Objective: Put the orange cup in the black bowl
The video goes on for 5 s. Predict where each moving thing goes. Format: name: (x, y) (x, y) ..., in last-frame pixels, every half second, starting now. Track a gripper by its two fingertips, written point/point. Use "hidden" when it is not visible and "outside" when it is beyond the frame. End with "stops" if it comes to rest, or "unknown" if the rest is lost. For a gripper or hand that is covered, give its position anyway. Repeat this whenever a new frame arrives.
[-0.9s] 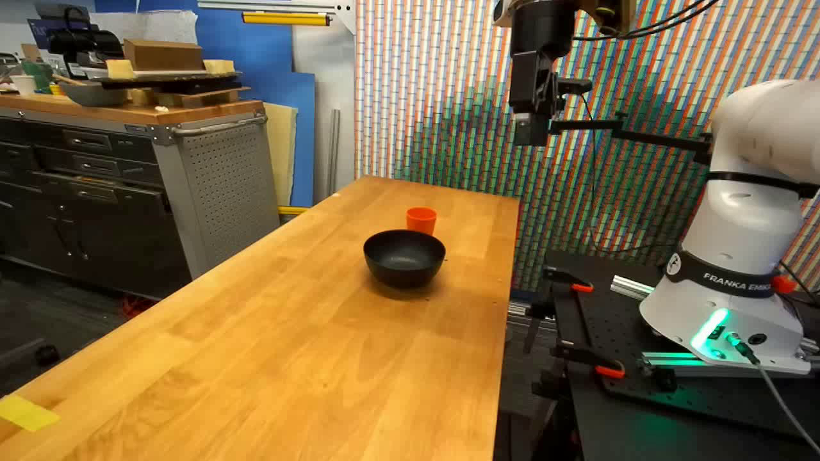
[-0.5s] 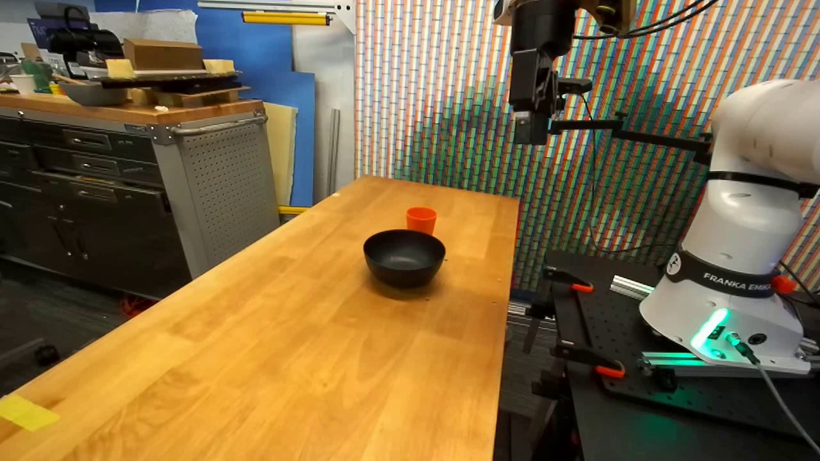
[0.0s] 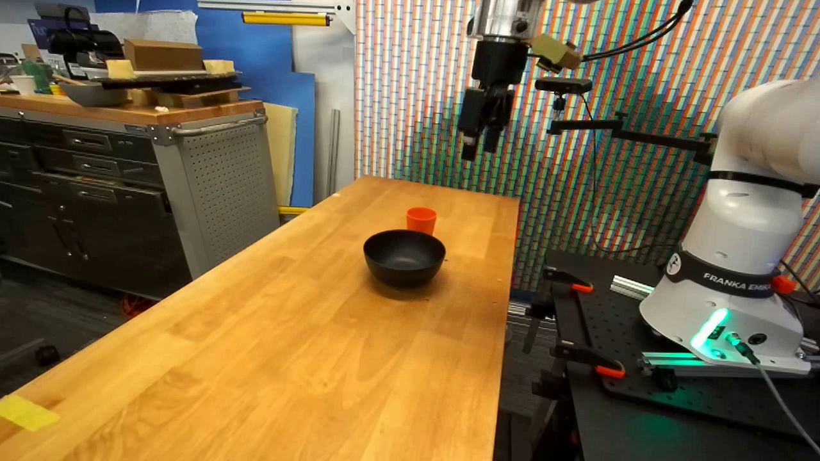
orange cup: (420, 223) (420, 223) (420, 223) (420, 223) (415, 222) (408, 207) (403, 184) (413, 197) (424, 229) (414, 240) (409, 248)
gripper: (488, 151)/(469, 160) (471, 176)/(447, 186) (453, 199)/(427, 209) (437, 210)/(423, 216) (423, 214)/(421, 215) (419, 209)/(417, 210) (412, 168)/(411, 168) (428, 181)/(426, 181) (440, 215)/(438, 215) (432, 228)/(430, 228) (422, 230)/(419, 231)

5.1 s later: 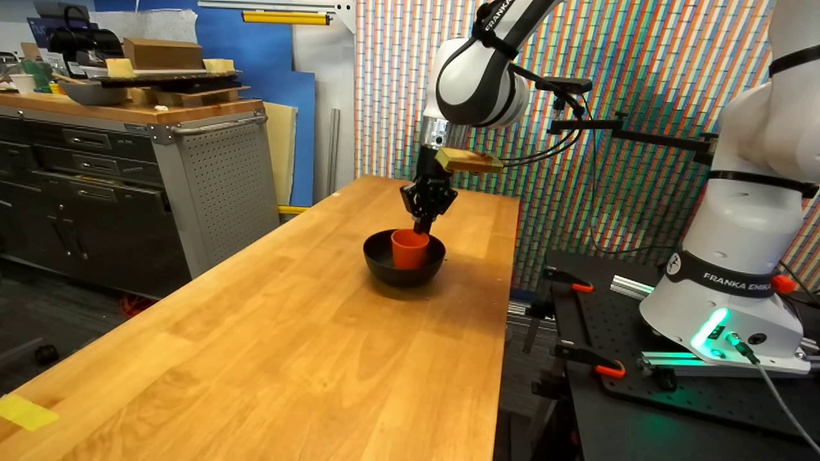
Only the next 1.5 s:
gripper: (424, 233)/(418, 233) (435, 230)/(410, 233) (449, 189)/(421, 196) (495, 148)/(479, 162)

